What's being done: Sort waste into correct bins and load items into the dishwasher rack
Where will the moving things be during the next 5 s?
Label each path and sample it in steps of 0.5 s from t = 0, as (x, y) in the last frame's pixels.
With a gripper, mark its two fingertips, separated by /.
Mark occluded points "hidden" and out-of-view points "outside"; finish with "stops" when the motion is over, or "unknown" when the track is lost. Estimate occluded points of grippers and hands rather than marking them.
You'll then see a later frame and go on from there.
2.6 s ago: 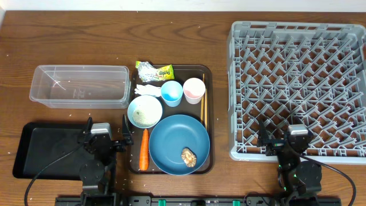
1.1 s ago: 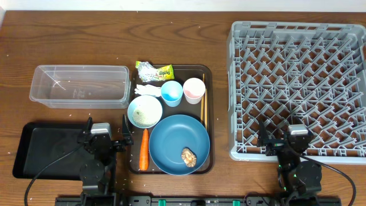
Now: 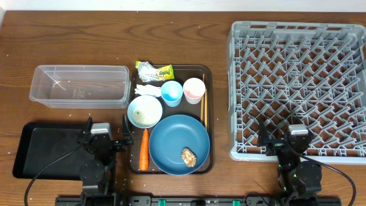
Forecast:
light blue cup: (172, 93) (172, 93) (172, 93) (172, 93) (172, 93) (172, 94) (170, 86) (179, 82) (196, 85) (207, 86) (225, 81)
robot's left gripper: (93, 118)/(124, 116) (101, 116)/(131, 117) (103, 105)/(133, 107) (113, 77)/(141, 76) (153, 89)/(168, 90) (159, 94)/(166, 93) (159, 88)/(160, 88) (175, 84)/(176, 84) (199, 73)/(199, 73) (201, 78)/(201, 78) (200, 73)/(203, 82)
robot's right gripper: (262, 120)/(293, 117) (262, 118)/(294, 116) (264, 108)/(296, 104) (245, 80)/(274, 77) (239, 84)/(266, 81) (239, 87)/(266, 84) (240, 87)/(268, 85) (224, 89)/(237, 78) (219, 103)/(220, 81) (215, 101)/(215, 75) (212, 100)/(211, 81)

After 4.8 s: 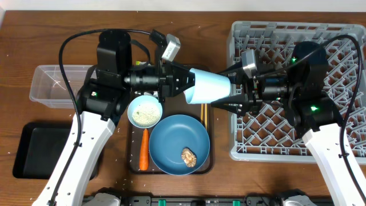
light blue cup: (208, 86) (252, 72) (301, 73) (343, 100) (352, 118) (347, 125) (345, 126) hidden hidden hidden hidden
pink cup: hidden hidden (194, 90) (194, 90) (194, 90) (194, 90) (194, 90) (195, 86) (197, 81) (200, 78) (205, 82)
robot's left gripper: (202, 78)/(202, 78) (178, 61)/(188, 70) (160, 63)/(172, 67) (157, 69)/(170, 72) (156, 70)/(170, 73) (155, 72)/(170, 75) (164, 86)/(181, 90) (175, 87)/(191, 90) (181, 93)/(181, 93) (197, 73)/(198, 73) (210, 81)/(210, 82)
robot's right gripper: (211, 101)/(210, 80) (234, 83)/(237, 69) (304, 82)/(315, 91) (337, 103)/(348, 117) (353, 120)/(360, 137) (340, 108)/(349, 131) (310, 74)/(327, 87) (277, 79)/(297, 87) (274, 80)/(296, 88) (244, 90)/(259, 78) (212, 102)/(221, 78)

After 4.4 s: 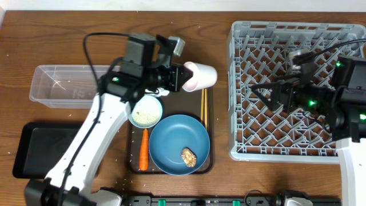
pink cup: (199, 77) (204, 81) (209, 85) (281, 82) (311, 98) (319, 107) (314, 111) (310, 114) stops
yellow foil snack wrapper: hidden hidden hidden (154, 72) hidden hidden hidden (154, 72) (157, 70) (160, 68) (146, 73)
robot's left gripper: (192, 74)/(193, 74) (209, 80)/(209, 80) (208, 76)/(211, 84) (170, 65)/(182, 67) (165, 71)/(178, 72) (164, 72)/(178, 72) (151, 86)/(168, 85) (141, 68)/(159, 68) (150, 79)/(165, 79) (158, 80)/(158, 80) (140, 69)/(141, 69)
robot's right gripper: (252, 87)/(269, 80) (216, 102)/(225, 78) (211, 100)/(216, 83) (278, 92)/(295, 94) (321, 105)/(334, 117) (306, 104)/(323, 121) (298, 80)/(319, 95) (262, 78)/(286, 82) (258, 80)/(281, 84) stops

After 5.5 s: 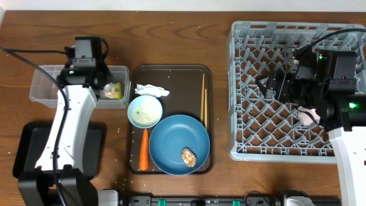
crumpled white napkin: (152, 90) hidden hidden hidden hidden (97, 92) (91, 94) stops
robot's left gripper: (92, 78)/(94, 77) (140, 78)/(158, 79) (154, 87)/(169, 90) (161, 92)/(161, 92) (138, 66)/(139, 66) (102, 76)/(124, 72) (145, 95)/(163, 97) (157, 105)/(166, 106) (160, 106)/(161, 106) (156, 93)/(157, 93) (161, 95)/(169, 96)

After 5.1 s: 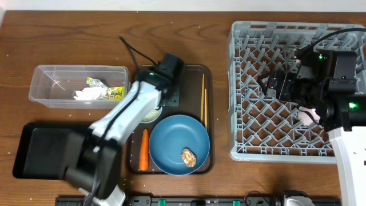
light blue bowl: (145, 106) (145, 105) (142, 101) (106, 105) (82, 122) (68, 136) (66, 135) (67, 134) (75, 127) (107, 100) (129, 81)
white rice: (146, 110) (146, 109) hidden (106, 109) (86, 134) (75, 158) (78, 161) (78, 161) (78, 161) (77, 161) (75, 160)
robot's left gripper: (161, 99)/(169, 100) (161, 106)/(162, 106) (160, 98)/(161, 98) (119, 95)/(119, 95) (89, 114)/(89, 114) (69, 129)/(69, 128) (67, 128)/(67, 128) (67, 127)/(67, 127) (78, 120)/(78, 120) (90, 103)/(91, 103) (179, 85)/(179, 85)
robot's right gripper: (260, 79)/(286, 84) (260, 79)/(286, 84) (260, 79)/(286, 84) (260, 79)/(286, 85) (260, 79)/(286, 85) (260, 79)/(286, 85) (260, 79)/(287, 84) (260, 78)/(287, 83) (260, 78)/(287, 84) (261, 76)/(287, 81) (270, 73)/(297, 80)

